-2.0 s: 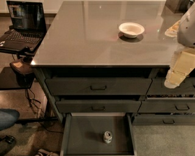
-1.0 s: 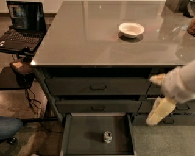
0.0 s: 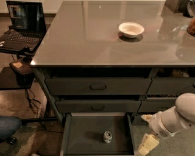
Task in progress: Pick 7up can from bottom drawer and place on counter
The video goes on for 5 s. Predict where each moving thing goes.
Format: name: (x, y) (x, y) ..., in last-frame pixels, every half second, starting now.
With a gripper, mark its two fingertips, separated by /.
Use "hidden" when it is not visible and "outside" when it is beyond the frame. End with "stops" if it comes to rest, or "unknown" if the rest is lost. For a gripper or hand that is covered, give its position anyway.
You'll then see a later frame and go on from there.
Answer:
robot gripper: (140, 155)/(142, 117) (133, 153)/(137, 120) (128, 151)/(135, 124) (127, 153)/(133, 126) (122, 151)/(129, 126) (118, 149)/(126, 124) (116, 146)/(126, 122) (115, 143)/(127, 120) (114, 144)/(126, 121) (105, 150)/(119, 127) (105, 146)/(120, 126)

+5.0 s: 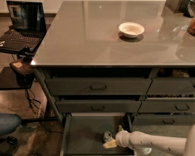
silver-green 7up can: (108, 137) (108, 137) (108, 137) (108, 137) (108, 137) (107, 138) (108, 137) (120, 129) (136, 118) (152, 99) (158, 90)
robot gripper: (105, 146)/(120, 126) (104, 144)/(120, 124) (102, 145)/(117, 126) (100, 148)/(113, 128) (100, 146)/(111, 130) (102, 141)/(109, 132) (105, 140)/(112, 131) (115, 133)/(122, 124) (130, 121)/(140, 112) (148, 103)/(159, 93) (153, 93)/(164, 83)

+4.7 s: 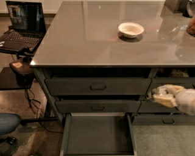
silver-green 7up can: (158, 93) (158, 88) (157, 83) (160, 56) (151, 25) (134, 12) (108, 28) (91, 39) (91, 39) (91, 38) (94, 44)
robot gripper: (153, 97)/(165, 86) (153, 92)/(164, 81) (152, 87)/(163, 75) (154, 59)/(166, 44) (146, 27)/(157, 16) (129, 11)/(137, 5) (104, 29)/(109, 19) (87, 41)/(91, 28) (88, 41)/(91, 29) (88, 41)/(92, 28) (89, 45)/(96, 24)

